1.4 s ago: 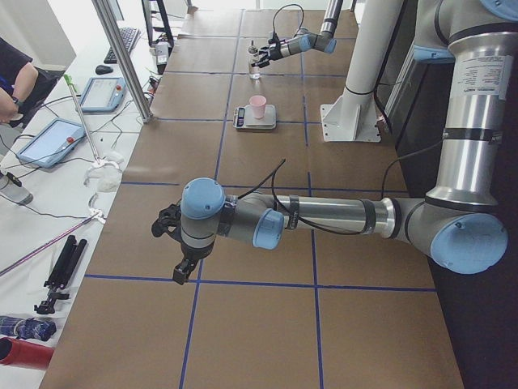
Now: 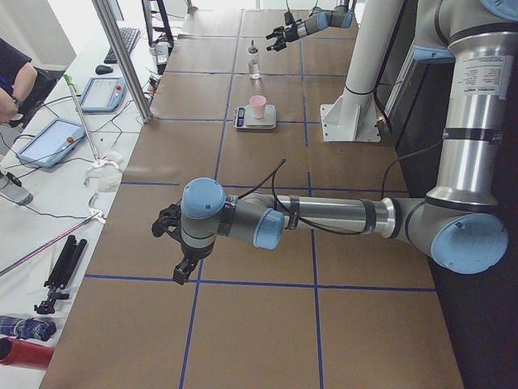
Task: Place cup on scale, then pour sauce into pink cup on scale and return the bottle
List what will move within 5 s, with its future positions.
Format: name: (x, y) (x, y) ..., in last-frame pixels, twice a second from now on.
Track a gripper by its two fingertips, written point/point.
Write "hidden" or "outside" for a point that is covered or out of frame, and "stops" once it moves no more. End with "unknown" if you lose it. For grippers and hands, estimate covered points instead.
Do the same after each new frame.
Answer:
robot's left gripper: (185, 279)/(204, 253) (185, 279)/(204, 253) (185, 277)/(204, 252) (184, 276)/(203, 251) (184, 276)/(203, 251) (187, 279)/(206, 254) (195, 287)/(213, 261) (206, 296)/(222, 268) (207, 297)/(223, 269) (209, 297)/(223, 269) (218, 294)/(230, 264)
robot's right gripper: (267, 49)/(266, 39) (261, 41)/(261, 29) (251, 26)/(251, 14) (246, 11)/(244, 1) (257, 10)/(254, 2) (264, 3)/outside (266, 4)/outside (260, 8)/(256, 1) (256, 11)/(254, 4) stops

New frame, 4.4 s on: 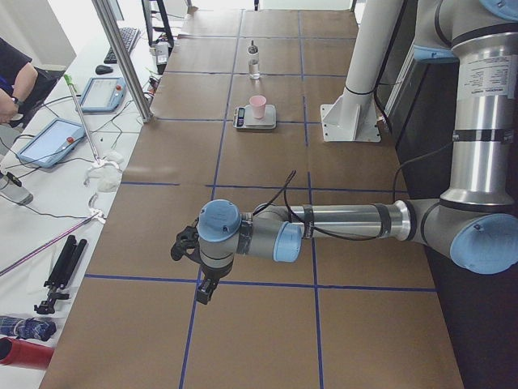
robot's left gripper: (208, 297)/(223, 269) (215, 295)/(228, 267) (224, 291)/(234, 261) (223, 292)/(233, 262) (220, 298)/(231, 269) (220, 294)/(229, 264) stops

